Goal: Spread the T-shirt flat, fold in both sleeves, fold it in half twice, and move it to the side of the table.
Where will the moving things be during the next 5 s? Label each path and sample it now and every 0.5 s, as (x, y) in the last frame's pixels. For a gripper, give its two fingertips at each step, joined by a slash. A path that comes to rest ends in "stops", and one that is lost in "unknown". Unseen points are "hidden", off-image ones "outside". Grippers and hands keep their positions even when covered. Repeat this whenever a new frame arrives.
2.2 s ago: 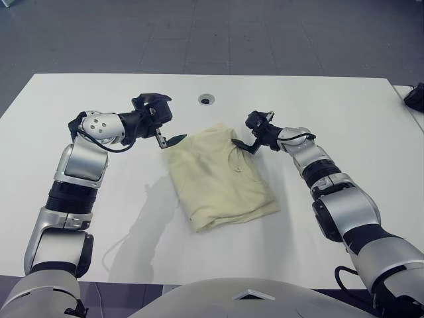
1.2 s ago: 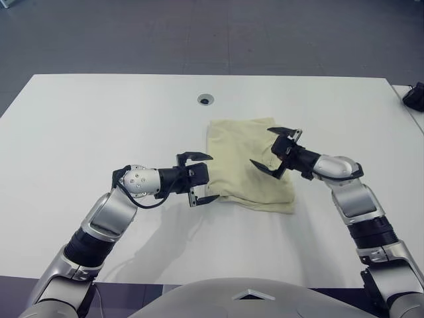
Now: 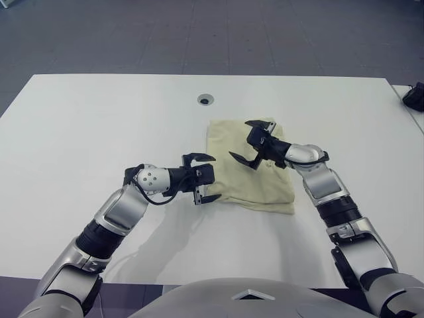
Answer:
pale yellow T-shirt: (250, 165) (250, 165) (250, 165) (250, 165) (249, 165) (248, 165) (247, 164) (238, 180) (230, 191) (227, 185) (226, 170)
left gripper: (216, 160)/(222, 195) (207, 164)/(213, 200) (208, 172)/(212, 203) (217, 183)/(216, 207) (217, 187)/(216, 204) (217, 190)/(216, 201) (217, 194)/(215, 198) (205, 215)/(204, 221) (195, 222)/(196, 229) (191, 190)/(195, 197) (193, 143)/(198, 150)
right gripper: (244, 123)/(229, 152) (257, 113)/(237, 143) (274, 139)/(256, 172) (293, 189)/(282, 226) (289, 191)/(282, 219) (284, 194)/(282, 213) (280, 196)/(282, 206) (274, 215)/(275, 222) (269, 219)/(271, 225) (266, 189)/(265, 196) (263, 148)/(259, 155)

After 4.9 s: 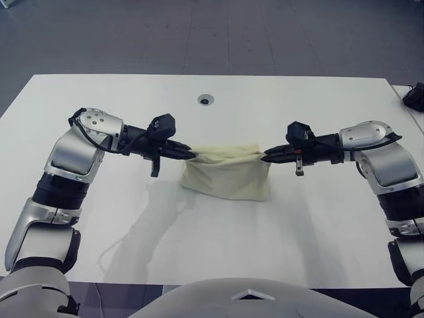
pale yellow T-shirt: (227, 172) (224, 164) (224, 160) (223, 159) (223, 159) (222, 159) (234, 168) (258, 185) (264, 192) (285, 184) (357, 173)
left gripper: (191, 149)/(197, 156) (195, 136)/(199, 142) (196, 133)/(199, 138) (197, 123)/(202, 135) (191, 114)/(206, 137) (178, 107)/(205, 136) (160, 94)/(195, 119) (141, 85)/(185, 107) (129, 83)/(178, 100) (125, 70)/(177, 82) (115, 93)/(166, 92)
right gripper: (264, 152)/(260, 159) (259, 144)/(256, 150) (257, 140)/(255, 145) (250, 122)/(244, 136) (243, 122)/(235, 147) (241, 134)/(234, 167) (255, 148)/(249, 182) (264, 161)/(256, 196) (242, 156)/(228, 190) (276, 157)/(255, 179) (369, 140)/(324, 140)

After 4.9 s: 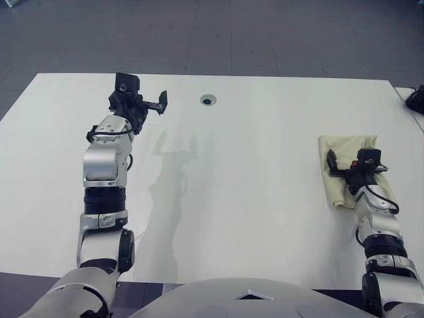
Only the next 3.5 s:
left gripper: (114, 92)/(166, 90) (119, 98)/(168, 97) (125, 91)/(175, 91) (127, 89)/(176, 90) (125, 90)/(174, 90) stops
right gripper: (374, 149)/(331, 149) (348, 103)/(297, 101) (351, 109)/(302, 108) (349, 110)/(300, 110) (344, 109)/(295, 111) (342, 109)/(293, 110) stops

